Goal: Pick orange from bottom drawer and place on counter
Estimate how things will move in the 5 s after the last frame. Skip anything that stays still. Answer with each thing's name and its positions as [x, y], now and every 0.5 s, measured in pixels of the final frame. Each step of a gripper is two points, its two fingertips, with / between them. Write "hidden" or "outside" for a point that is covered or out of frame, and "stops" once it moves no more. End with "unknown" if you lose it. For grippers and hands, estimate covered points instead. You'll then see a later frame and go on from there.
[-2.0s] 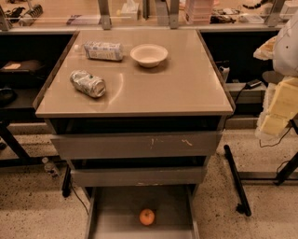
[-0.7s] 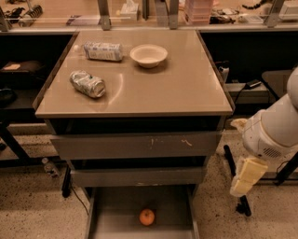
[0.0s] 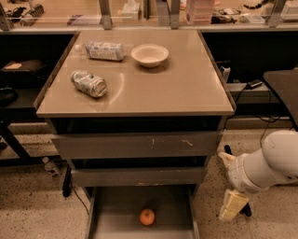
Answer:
robot gripper: [219, 154]/[223, 219] [215, 157]/[218, 221] [201, 167]/[201, 226] [191, 177]/[188, 230] [187, 183]/[183, 233] [183, 188]/[178, 235] [178, 190]/[172, 235] [176, 191]/[171, 236] [171, 192]/[168, 237] [164, 193]/[163, 234] [160, 193]/[158, 232]

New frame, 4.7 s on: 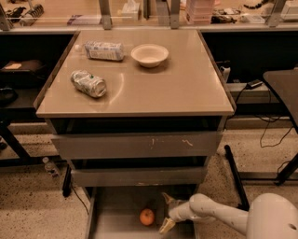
robot gripper: [162, 193]/[161, 232] [159, 193]/[156, 231] [159, 197]/[159, 234] [157, 197]/[158, 234] [154, 196]/[156, 234] [151, 196]/[153, 235] [148, 196]/[150, 235] [148, 197]/[150, 235] [146, 202]/[146, 231] [144, 206]/[144, 226] [145, 207]/[144, 228]

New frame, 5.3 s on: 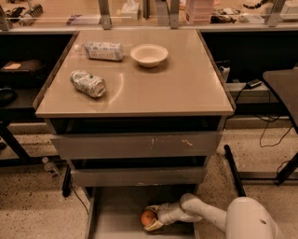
orange: [149, 218] [157, 216] [172, 213] [184, 218] [190, 219] [191, 214] [189, 199] [186, 167] [185, 135] [185, 103] [187, 75]
robot gripper: [146, 209]/[145, 229] [154, 205]/[153, 226] [169, 202]/[167, 224] [179, 204]/[177, 231] [184, 204]/[182, 233] [186, 198]/[183, 228] [181, 183]/[180, 215] [178, 150]/[178, 185] [176, 117]/[176, 153] [177, 85]/[177, 122] [182, 59]/[180, 93]

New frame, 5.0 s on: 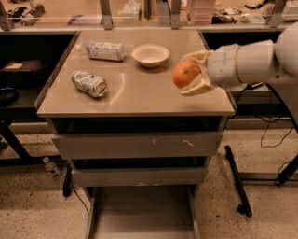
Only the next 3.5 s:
orange: [187, 75] [186, 55] [187, 54] [188, 61] [186, 69] [182, 71] stops
robot gripper: [182, 59]/[180, 93] [183, 41]/[178, 72] [185, 41]/[179, 68] [187, 49]/[180, 75] [184, 57]/[177, 83] [181, 60]/[173, 84] stops

